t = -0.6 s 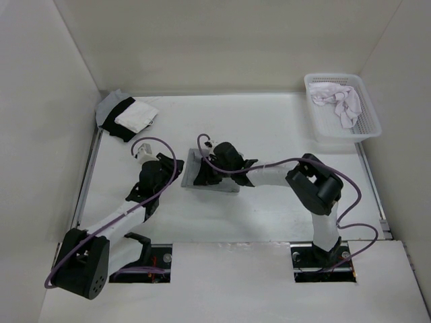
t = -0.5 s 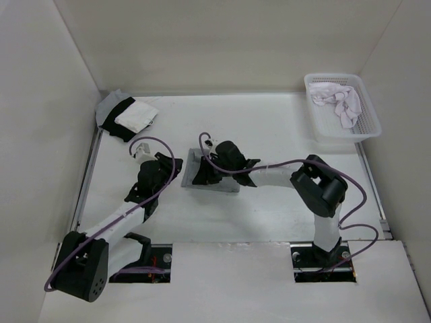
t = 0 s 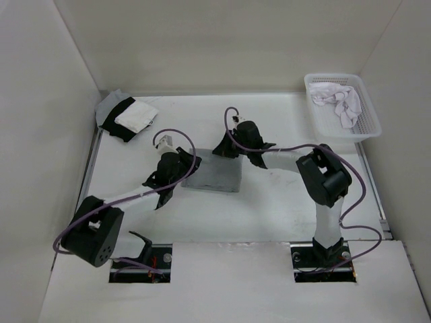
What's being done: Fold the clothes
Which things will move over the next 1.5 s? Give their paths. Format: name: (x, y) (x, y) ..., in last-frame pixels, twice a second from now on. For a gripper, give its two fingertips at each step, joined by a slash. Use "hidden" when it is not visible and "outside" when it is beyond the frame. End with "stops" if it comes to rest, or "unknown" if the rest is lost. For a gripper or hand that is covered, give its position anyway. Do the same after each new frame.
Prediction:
robot's left gripper: (196, 160)/(199, 158) (208, 150)/(211, 148) (196, 147)/(200, 143) (168, 153)/(178, 145)
robot's right gripper: (213, 152)/(213, 152) (220, 149)/(220, 149) (224, 146)/(225, 146) (245, 157)/(254, 159)

